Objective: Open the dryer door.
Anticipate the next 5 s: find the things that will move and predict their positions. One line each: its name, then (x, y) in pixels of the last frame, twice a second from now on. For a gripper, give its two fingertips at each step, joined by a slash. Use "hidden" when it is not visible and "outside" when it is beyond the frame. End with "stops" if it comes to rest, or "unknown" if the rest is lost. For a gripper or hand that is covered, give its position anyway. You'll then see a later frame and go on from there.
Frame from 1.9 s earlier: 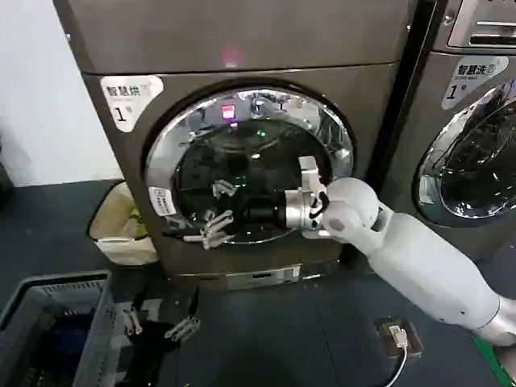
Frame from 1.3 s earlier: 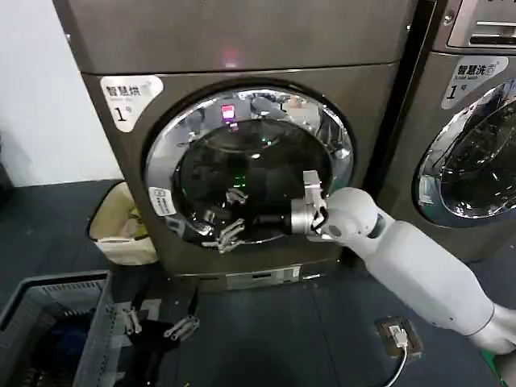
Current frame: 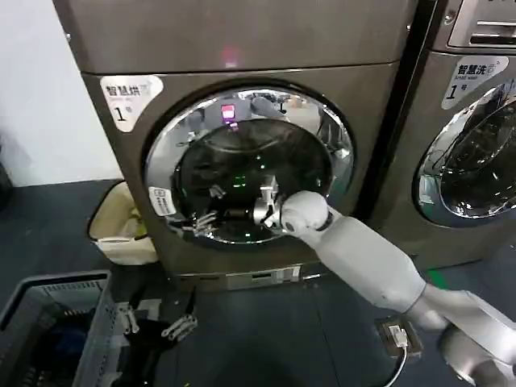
round chrome-rimmed dryer door: (250, 168) (250, 168) (249, 168) (248, 173) (247, 181) (248, 202) (267, 226) (301, 250) (331, 257) (342, 258) (362, 257)
left gripper: (145, 285)/(195, 285) (144, 285)/(194, 285) (135, 281)/(185, 284) (111, 275)/(160, 280) (74, 269)/(120, 274) (78, 249)/(123, 262) (133, 235)/(168, 268) (179, 230)/(210, 262) (222, 239)/(251, 277) (261, 239)/(288, 282) (298, 237)/(322, 285)
right gripper: (185, 195)/(168, 225) (175, 196)/(158, 225) (168, 198)/(150, 229) (165, 206)/(150, 242) (167, 225)/(161, 266) (185, 251)/(189, 308) (221, 283)/(240, 360) (272, 311)/(311, 385) (324, 311)/(366, 385) (384, 290)/(409, 346) (464, 270)/(463, 306)

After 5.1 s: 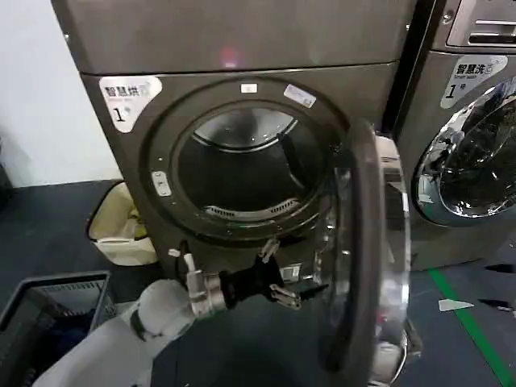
round chrome-rimmed dryer door: (369, 257) (405, 255) (433, 249) (453, 233) (456, 209) (450, 187) (453, 194) stops
left gripper: (306, 237)/(329, 285) (335, 239)/(355, 289) (373, 231)/(393, 281) (395, 213)/(422, 263) (390, 198)/(416, 237) (395, 194)/(422, 230) (396, 198)/(423, 234) (380, 214)/(408, 256) (283, 210)/(314, 244) (195, 243)/(227, 266) (113, 288)/(145, 298)

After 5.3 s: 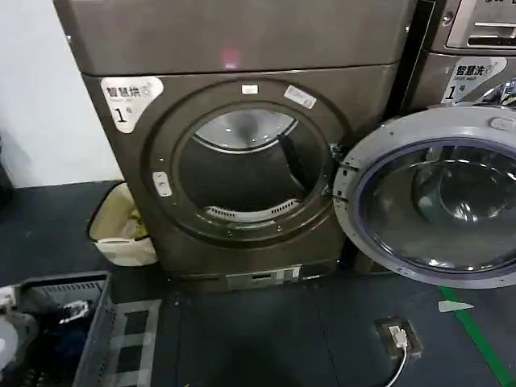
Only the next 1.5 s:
left gripper: (64, 314)/(96, 317) (65, 319)/(91, 325) (66, 322)/(87, 332) (66, 322)/(85, 331)

